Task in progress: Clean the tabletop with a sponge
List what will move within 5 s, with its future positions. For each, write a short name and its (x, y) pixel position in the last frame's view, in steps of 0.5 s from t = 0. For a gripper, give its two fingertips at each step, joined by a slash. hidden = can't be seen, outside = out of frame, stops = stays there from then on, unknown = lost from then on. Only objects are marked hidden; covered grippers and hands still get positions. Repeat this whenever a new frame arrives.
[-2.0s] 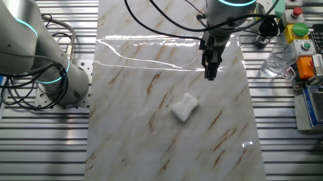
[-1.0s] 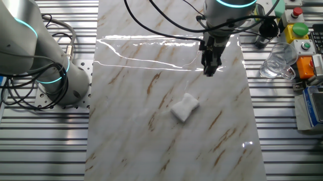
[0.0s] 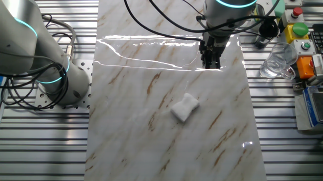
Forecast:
gripper: (206, 65)/(206, 65) (206, 65)/(206, 65) (206, 65)/(206, 65) (206, 65)/(206, 65) (206, 65)/(206, 65) (206, 65)/(206, 65) (205, 65)/(205, 65) (205, 66)/(205, 66) (205, 73)/(205, 73) (206, 81)/(206, 81) (209, 86)/(209, 86)

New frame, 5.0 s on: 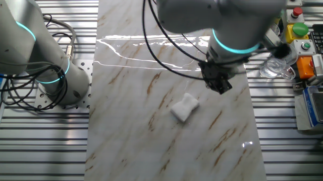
gripper: (209, 86)/(209, 86) (212, 90)/(212, 90) (211, 93)/(211, 93) (209, 94)/(209, 94) (210, 94)/(210, 94) (210, 94)/(210, 94) (209, 94)/(209, 94) (210, 94)/(210, 94) (210, 94)/(210, 94) (210, 94)/(210, 94) (207, 107)/(207, 107)

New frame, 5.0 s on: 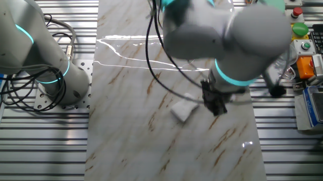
gripper: (207, 107)/(207, 107) (202, 115)/(202, 115) (197, 113)/(197, 113) (197, 114)/(197, 114) (197, 114)/(197, 114) (196, 113)/(197, 114) (190, 106)/(195, 113) (186, 96)/(198, 115) (185, 96)/(196, 115) (188, 102)/(193, 111) (191, 107)/(191, 107)

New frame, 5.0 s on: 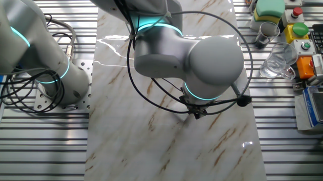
white sponge: (185, 107) (185, 107) (185, 107) (185, 107) (185, 107) (185, 106) (187, 103) (189, 95) (191, 90) (189, 87) (188, 83)
gripper: (191, 107)/(191, 107) (191, 106)/(191, 106) (192, 105)/(193, 108) (191, 100)/(195, 108) (192, 99)/(197, 108) (193, 102)/(195, 106) (195, 100)/(196, 100) (198, 90)/(198, 90) (198, 86)/(198, 86) (197, 84)/(197, 84) (193, 78)/(193, 78)

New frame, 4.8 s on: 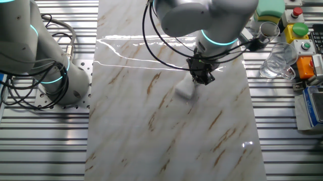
white sponge: (189, 85) (186, 79) (184, 76) (183, 76) (182, 76) (184, 74) (186, 70) (188, 63) (192, 57) (198, 53) (196, 59)
gripper: (195, 80)/(195, 80) (191, 75)/(192, 75) (190, 73)/(190, 73) (189, 73)/(189, 73) (189, 73)/(189, 73) (189, 72)/(189, 72) (191, 66)/(191, 66) (193, 57)/(193, 57) (198, 53)/(198, 53) (204, 49)/(204, 49) (203, 54)/(203, 55)

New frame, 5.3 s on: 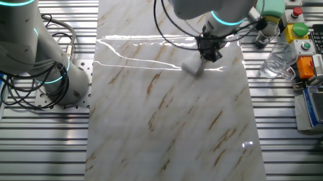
white sponge: (195, 63) (187, 72) (183, 82) (179, 90) (178, 94) (179, 92) (181, 89) (184, 84) (186, 80) stops
gripper: (202, 59)/(202, 59) (194, 67)/(194, 67) (190, 76)/(190, 77) (187, 85)/(187, 85) (183, 90)/(183, 90) (182, 90)/(182, 90) (186, 82)/(186, 82) (189, 77)/(189, 77) (190, 74)/(190, 74) stops

